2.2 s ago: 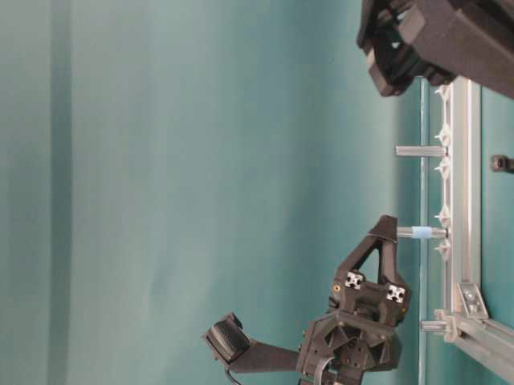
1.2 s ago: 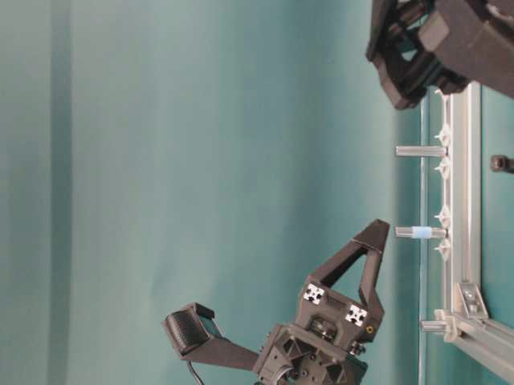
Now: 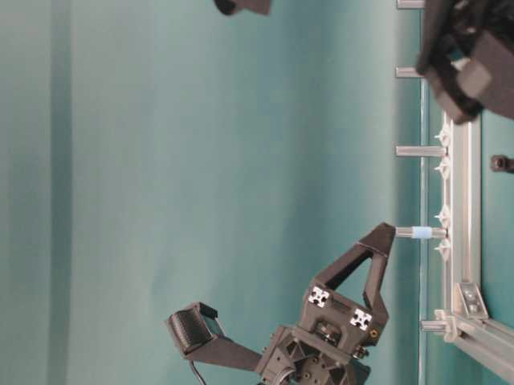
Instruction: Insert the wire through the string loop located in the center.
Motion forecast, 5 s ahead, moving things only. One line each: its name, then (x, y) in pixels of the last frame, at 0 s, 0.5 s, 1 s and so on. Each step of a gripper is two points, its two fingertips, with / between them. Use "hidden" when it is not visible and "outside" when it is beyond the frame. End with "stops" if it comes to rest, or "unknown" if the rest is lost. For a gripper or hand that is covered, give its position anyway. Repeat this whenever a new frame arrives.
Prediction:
left gripper: (390, 225)/(388, 225) (399, 227)/(397, 226) (403, 226)/(401, 225) (407, 227)/(405, 226) (413, 231)/(410, 229) (414, 232)/(412, 230) (415, 232)/(412, 230) (416, 232)/(414, 230) stops

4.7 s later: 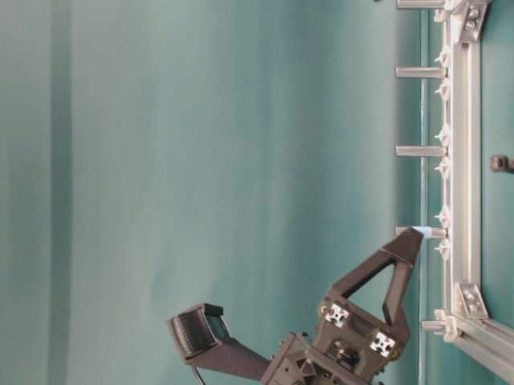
left gripper: (418, 230)/(416, 229) (419, 230)/(417, 229) (419, 230)/(417, 229) (420, 230)/(417, 229) (420, 230)/(418, 229) (420, 230)/(418, 229) (420, 230)/(418, 229) (420, 230)/(418, 229) (420, 230)/(418, 229) (432, 233)/(428, 231) (462, 241)/(456, 237)

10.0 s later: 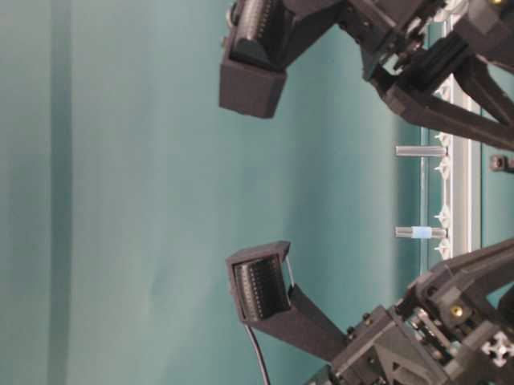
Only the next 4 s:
black zip tie loop: (502, 164) (502, 164) (502, 164) (503, 165) (505, 167) (507, 170) (509, 173) (508, 170) (504, 165)

